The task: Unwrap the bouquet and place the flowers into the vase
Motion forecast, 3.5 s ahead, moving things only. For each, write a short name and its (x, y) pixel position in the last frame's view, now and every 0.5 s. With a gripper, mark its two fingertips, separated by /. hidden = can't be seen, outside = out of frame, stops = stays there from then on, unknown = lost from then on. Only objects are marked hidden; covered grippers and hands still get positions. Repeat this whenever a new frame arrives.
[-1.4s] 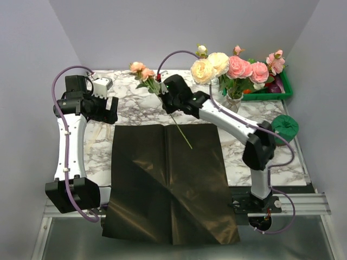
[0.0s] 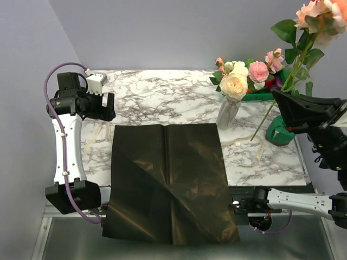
peach rose stem: (307, 53) (288, 40) (272, 32) (267, 34) (261, 37) (253, 55) (246, 78) (246, 79)
robot's right gripper: (273, 87)/(273, 87) (262, 65)/(262, 65) (257, 50)/(257, 50) (249, 47)/(249, 47) (248, 58)/(248, 58) (237, 76)/(248, 76) (233, 97)/(249, 97) (220, 123)/(237, 122)

